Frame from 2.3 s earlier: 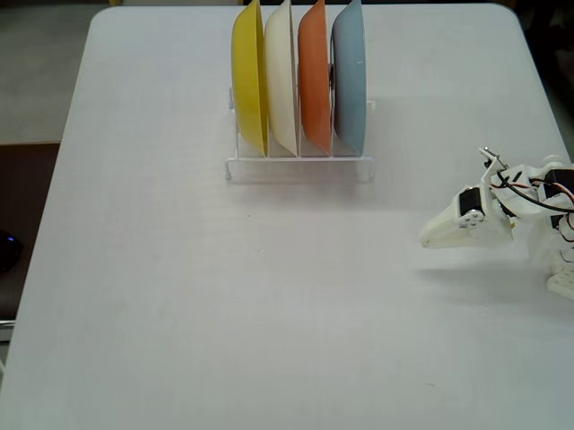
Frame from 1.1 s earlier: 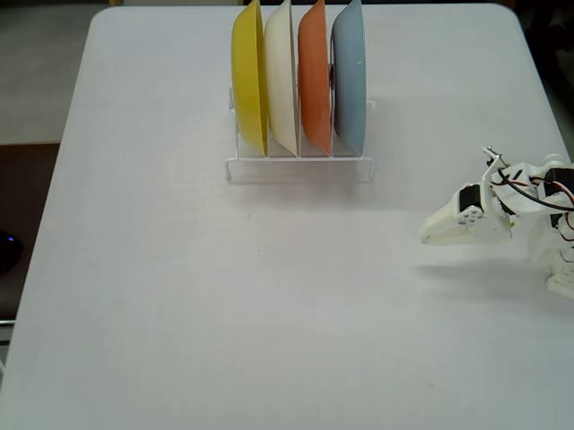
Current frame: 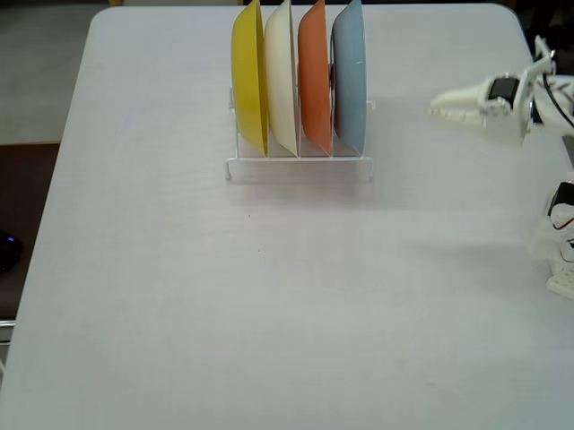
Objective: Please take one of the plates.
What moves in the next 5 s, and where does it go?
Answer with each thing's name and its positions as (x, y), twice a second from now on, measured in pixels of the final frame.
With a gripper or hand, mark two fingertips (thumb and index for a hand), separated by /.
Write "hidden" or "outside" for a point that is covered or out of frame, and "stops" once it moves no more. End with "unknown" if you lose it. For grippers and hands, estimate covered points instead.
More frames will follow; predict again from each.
blue plate: (350, 77) (350, 77) (350, 77) (350, 77) (350, 77) (358, 75) (382, 34) (389, 23) (397, 11) (376, 40) (312, 100)
gripper: (426, 106)/(426, 106) (399, 64)/(388, 47) (388, 53)/(368, 35) (376, 35)/(355, 18) (362, 41)/(344, 28) (360, 27)/(360, 26) outside outside outside outside (382, 0)/outside

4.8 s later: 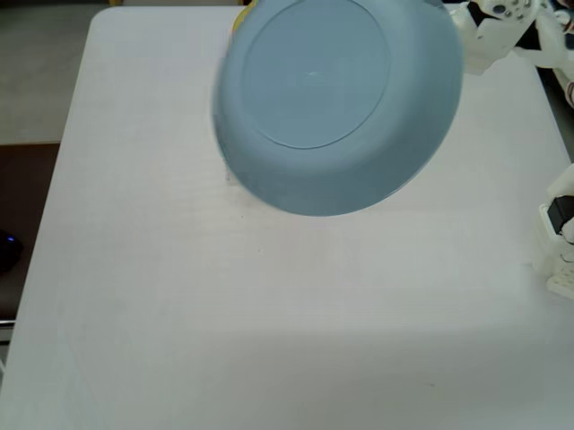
blue plate: (338, 93) (274, 111) (248, 114) (237, 116) (235, 116) (231, 114) (228, 107) (203, 103) (173, 102) (164, 105) hidden
human hand: outside outside outside outside (96, 50)/(154, 77) (117, 69)/(151, 71) (116, 56)/(149, 59) (93, 52)/(125, 57) (64, 50)/(98, 58) (58, 50)/(91, 59) outside
gripper: outside (362, 7)/(363, 5) (344, 12)/(346, 10) (335, 18)/(336, 17) (335, 18)/(336, 17) (336, 20)/(337, 18) (335, 16)/outside (322, 47)/outside (365, 59)/outside (406, 90)/(438, 33) (414, 133)/(434, 83)

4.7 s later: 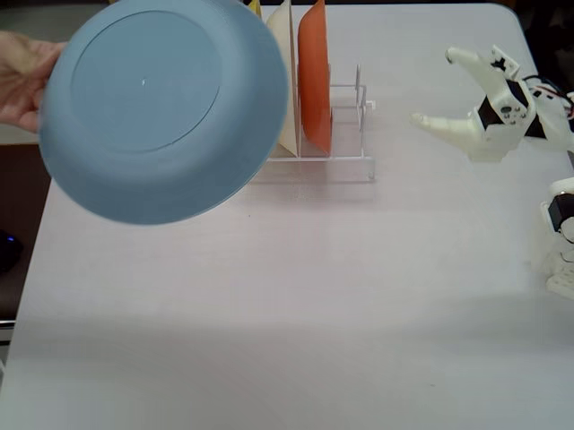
gripper: (416, 107)/(446, 52) (410, 149)/(425, 101) (406, 186)/(405, 146) (404, 215)/(404, 214) (410, 225)/(410, 225) (420, 233)/(420, 233) stops

